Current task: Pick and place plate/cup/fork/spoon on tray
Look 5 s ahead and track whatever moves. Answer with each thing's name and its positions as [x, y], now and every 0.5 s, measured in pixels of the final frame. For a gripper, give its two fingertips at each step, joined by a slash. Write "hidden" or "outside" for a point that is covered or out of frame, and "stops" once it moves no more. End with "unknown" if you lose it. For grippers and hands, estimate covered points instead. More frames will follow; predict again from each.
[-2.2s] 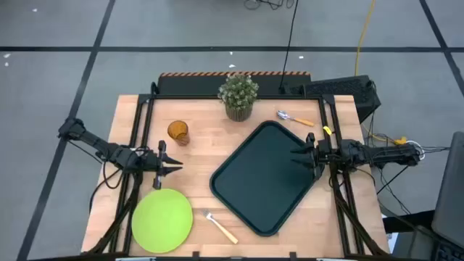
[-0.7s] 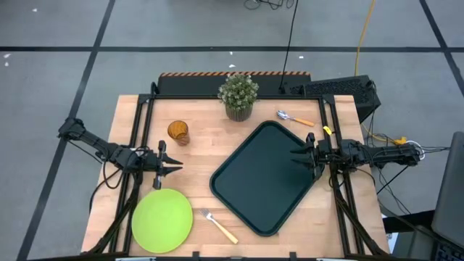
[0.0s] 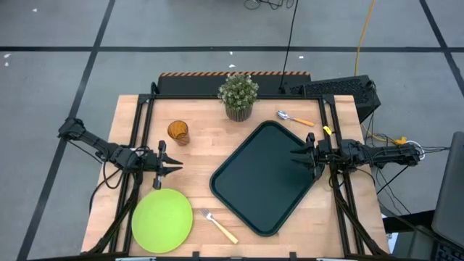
robot's left gripper: [183, 165]/[182, 168] [183, 165]/[182, 168] [177, 158]/[177, 162] [165, 149]/[164, 153] [158, 138]/[158, 143] [171, 112]/[173, 116] [178, 126]/[179, 131] [183, 133]/[184, 137] stops
robot's right gripper: [291, 160]/[290, 153] [291, 160]/[290, 153] [294, 156]/[292, 150] [299, 152]/[296, 147] [299, 151]/[297, 144] [286, 141]/[286, 131] [254, 136]/[254, 128] [290, 134]/[292, 128] [302, 143]/[306, 137] [304, 147]/[309, 140] [305, 148]/[310, 141]

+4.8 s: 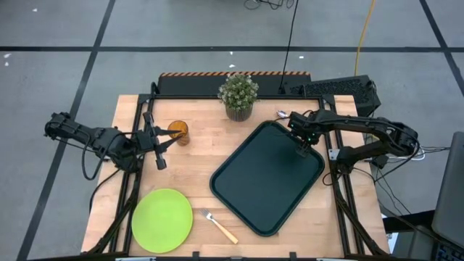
dark green tray: [267, 178] [267, 178] [267, 178] [267, 178] [265, 176] [263, 175] [260, 173] [256, 167] [251, 162] [249, 161] [250, 166]
robot's left gripper: [182, 131]/[183, 135] [182, 131]/[183, 136] [182, 131]/[183, 136] [182, 131]/[183, 136] [182, 131]/[183, 136] [182, 131]/[183, 136] [182, 131]/[183, 136] [182, 132]/[184, 136] [179, 128]/[181, 132] [171, 122]/[173, 126] [171, 121]/[172, 125]
robot's right gripper: [305, 148]/[310, 141] [305, 148]/[310, 141] [303, 148]/[309, 142] [300, 148]/[306, 142] [301, 149]/[307, 144] [303, 149]/[306, 146] [302, 153]/[305, 151] [303, 164]/[307, 164] [298, 161]/[302, 162] [296, 172]/[301, 172] [300, 172]/[302, 172]

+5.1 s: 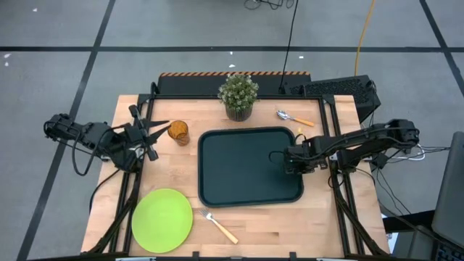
dark green tray: [250, 167] [248, 167] [246, 170] [245, 171] [243, 172] stops
robot's right gripper: [300, 172]/[302, 172] [297, 174]/[299, 173] [296, 179]/[298, 178] [292, 179]/[294, 179] [290, 181]/[296, 181] [288, 186]/[292, 186] [289, 188]/[294, 188] [286, 156]/[289, 156] [276, 106]/[279, 101] [283, 97]/[286, 93] [289, 104]/[290, 99]

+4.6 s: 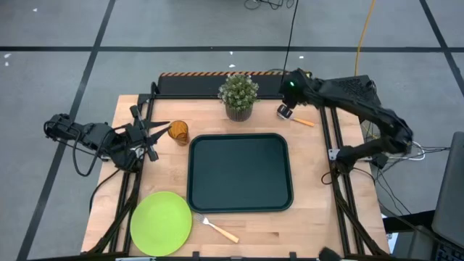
spoon with orange handle: [295, 118] [295, 118] [295, 118] [295, 118] [296, 117] [297, 115] [298, 116] [298, 117] [296, 128] [288, 154] [280, 169]
robot's left gripper: [171, 122]/[173, 126] [172, 120]/[173, 124] [172, 119]/[173, 123] [171, 119]/[173, 123] [172, 119]/[173, 123] [172, 119]/[173, 123] [172, 119]/[173, 123] [172, 119]/[173, 123] [172, 119]/[173, 123] [169, 116]/[171, 120] [166, 115]/[168, 118]
robot's right gripper: [284, 97]/[287, 93] [292, 104]/[294, 100] [298, 121]/[300, 118] [295, 120]/[296, 116] [295, 123]/[296, 119] [296, 117]/[298, 113] [296, 122]/[297, 119] [298, 120]/[299, 119] [300, 130]/[301, 130] [286, 159]/[287, 159] [280, 168]/[281, 168]

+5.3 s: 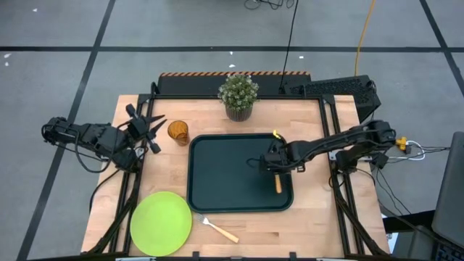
robot's left gripper: [166, 115]/[168, 119] [168, 119]/[170, 123] [169, 122]/[170, 125] [169, 122]/[170, 125] [169, 123]/[171, 126] [170, 126]/[171, 129] [170, 124]/[172, 128] [169, 119]/[171, 122] [170, 121]/[172, 125] [176, 141]/[176, 145] [175, 142]/[176, 146]
robot's right gripper: [276, 170]/[277, 170] [272, 172]/[273, 172] [271, 170]/[274, 170] [271, 170]/[274, 170] [271, 172]/[274, 172] [241, 171]/[243, 170] [225, 197]/[226, 194] [210, 225]/[210, 222] [211, 238]/[211, 234] [227, 240]/[228, 237] [226, 240]/[226, 237]

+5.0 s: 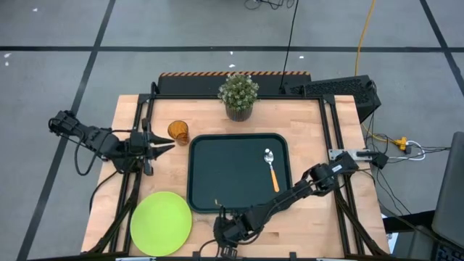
fork with orange handle: [218, 228] [216, 227] [216, 225] [216, 225] [216, 225] [216, 224] [215, 216] [225, 200] [247, 185] [262, 173] [264, 172]
robot's right gripper: [226, 240]/[226, 237] [222, 238]/[224, 231] [220, 233]/[222, 225] [219, 227]/[221, 219] [222, 227]/[223, 219] [224, 225]/[224, 224] [219, 226]/[219, 225] [233, 203]/[234, 202] [255, 180]/[255, 180] [264, 175]/[264, 175] [263, 175]/[264, 175]

